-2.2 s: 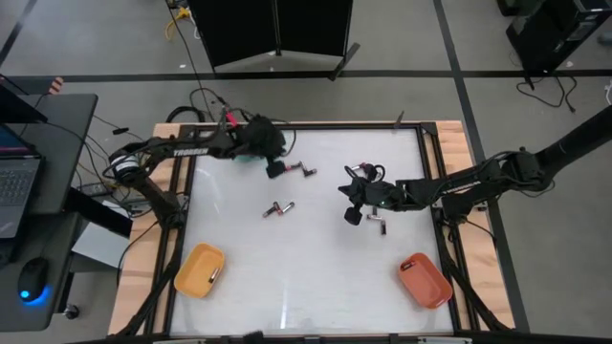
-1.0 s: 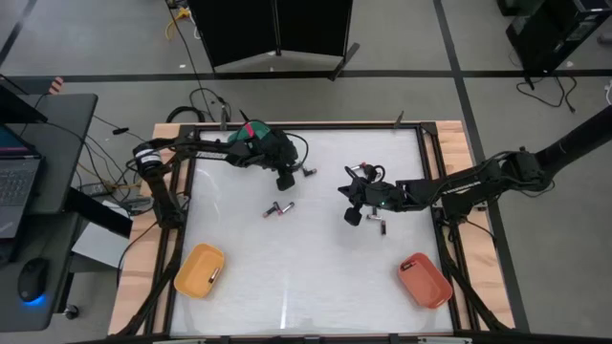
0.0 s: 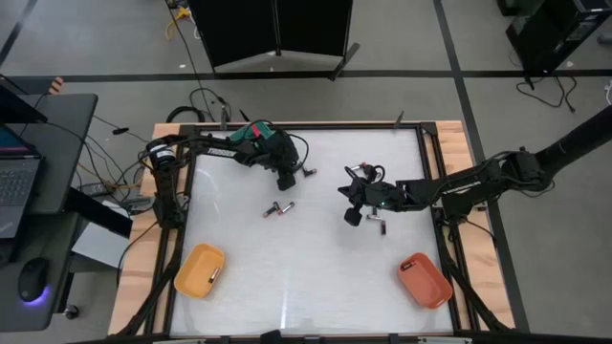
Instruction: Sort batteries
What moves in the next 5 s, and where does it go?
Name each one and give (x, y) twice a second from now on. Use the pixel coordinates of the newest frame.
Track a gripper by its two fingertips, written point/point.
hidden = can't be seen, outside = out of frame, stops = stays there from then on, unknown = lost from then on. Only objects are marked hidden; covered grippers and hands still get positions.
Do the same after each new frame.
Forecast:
black and pink battery: (293, 167) (293, 168) (294, 167) (304, 172) (316, 178) (324, 182) (329, 182) (330, 182) (327, 180) (325, 179) hidden
robot's left gripper: (293, 166)/(295, 173) (293, 167)/(294, 170) (291, 168)/(292, 171) (303, 163)/(304, 166) (314, 177)/(314, 179) (322, 183)/(321, 186) (329, 182)/(328, 185) (329, 181)/(328, 184) (330, 176)/(329, 184) (326, 182)/(325, 190) (324, 185)/(323, 192)
robot's right gripper: (339, 191)/(339, 190) (339, 191)/(339, 190) (339, 191)/(339, 190) (338, 191)/(338, 191) (334, 189)/(334, 187) (327, 189)/(330, 177) (328, 187)/(330, 177) (328, 183)/(329, 179) (329, 182)/(329, 178) (323, 187)/(324, 183) (368, 242)/(368, 238)

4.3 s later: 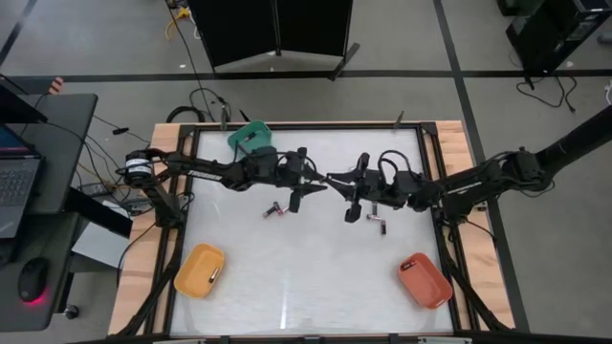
black and pink battery: (325, 179) hidden hidden hidden hidden (416, 271) (417, 271) stops
robot's left gripper: (328, 180)/(327, 188) (325, 182)/(324, 190) (324, 185)/(323, 193) (323, 178)/(323, 186) (323, 179)/(322, 186) (323, 176)/(323, 184) (321, 170)/(321, 177) stops
robot's right gripper: (326, 180)/(327, 176) (345, 214)/(346, 211) (396, 266)/(398, 263) (410, 276)/(413, 273) (410, 276)/(415, 272) (405, 255)/(413, 248) (373, 207)/(381, 204) (372, 203)/(381, 201) (375, 203)/(383, 202) (381, 199)/(382, 199) (379, 201)/(381, 195)

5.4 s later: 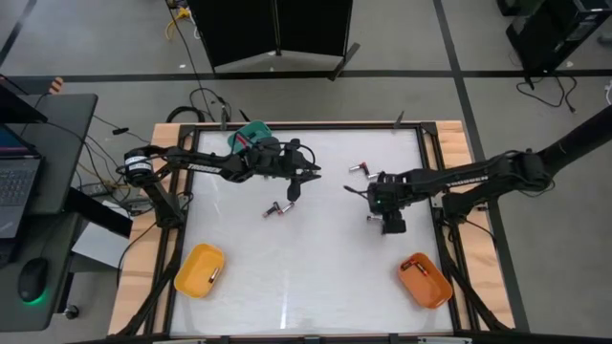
silver battery: (374, 218) hidden hidden hidden hidden (338, 193) (330, 187) (328, 183) stops
robot's left gripper: (321, 168)/(321, 176) (321, 169)/(321, 176) (321, 168)/(321, 176) (321, 169)/(321, 176) (321, 168)/(321, 176) (319, 172)/(319, 179) (322, 182)/(320, 190) (325, 183)/(323, 191) (330, 187)/(327, 195) stops
robot's right gripper: (383, 215)/(382, 205) (392, 223)/(389, 213) (391, 218)/(389, 210) (392, 215)/(392, 212) (376, 206)/(377, 203) (336, 196)/(337, 193) (328, 190)/(329, 187) (326, 185)/(327, 182) (326, 188)/(327, 184) (326, 188)/(327, 184) (326, 187)/(329, 179)

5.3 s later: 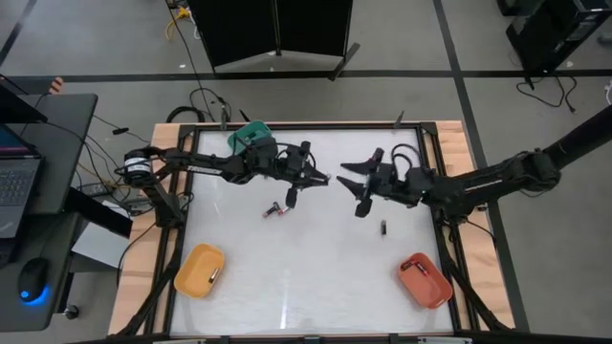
silver battery: (328, 178) hidden hidden hidden hidden hidden hidden hidden (247, 141) stops
robot's left gripper: (328, 179)/(328, 181) (289, 158)/(289, 161) (255, 141)/(257, 143) (245, 145)/(247, 147) (246, 148)/(247, 150) (245, 145)/(248, 148) (264, 128)/(267, 131) (289, 151)/(290, 154) (292, 164)/(293, 166) stops
robot's right gripper: (337, 177)/(341, 165) (345, 173)/(345, 173) (336, 176)/(336, 176) (336, 175)/(336, 175) (336, 175)/(336, 175) (336, 175)/(336, 174) (349, 167)/(350, 163) (356, 171)/(356, 164) (352, 172)/(351, 164) (355, 173)/(354, 168) (331, 174)/(330, 172)

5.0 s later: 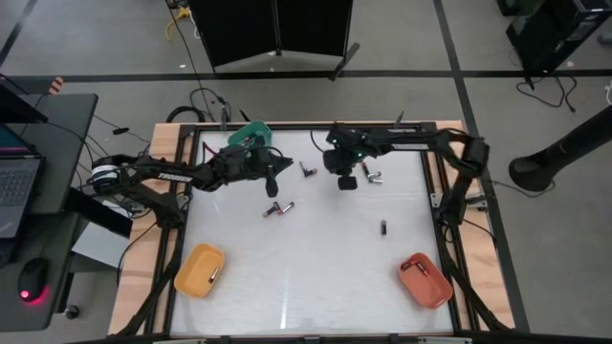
robot's left gripper: (293, 160)/(294, 162) (296, 166)/(297, 169) (313, 174)/(313, 183) (320, 176)/(319, 187) (320, 177)/(319, 187) (322, 176)/(321, 187) (328, 179)/(327, 188) (327, 183)/(327, 187) (316, 183)/(316, 186) (271, 214)/(270, 217) (222, 260)/(223, 263)
robot's right gripper: (331, 174)/(330, 172) (318, 176)/(318, 173) (318, 181)/(318, 178) (318, 181)/(318, 178) (318, 181)/(318, 178) (318, 181)/(318, 177) (318, 181)/(318, 177) (318, 181)/(318, 178) (326, 177)/(327, 162) (326, 175)/(326, 174) (324, 177)/(324, 176)

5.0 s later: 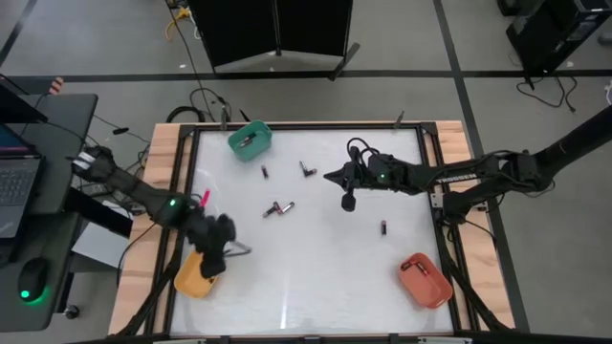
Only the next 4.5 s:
robot's left gripper: (222, 260)/(223, 263) (207, 269)/(208, 271) (203, 263)/(205, 266) (202, 263)/(204, 266) (203, 270)/(204, 272) (201, 271)/(205, 277) (218, 241)/(222, 247) (262, 205)/(262, 206) (286, 196)/(289, 204) (289, 199)/(292, 208)
robot's right gripper: (324, 177)/(324, 176) (324, 177)/(324, 177) (324, 177)/(324, 177) (324, 178)/(325, 177) (325, 178)/(325, 178) (325, 178)/(325, 178) (327, 183)/(327, 182) (334, 187)/(334, 187) (340, 188)/(340, 188) (340, 189)/(340, 188)

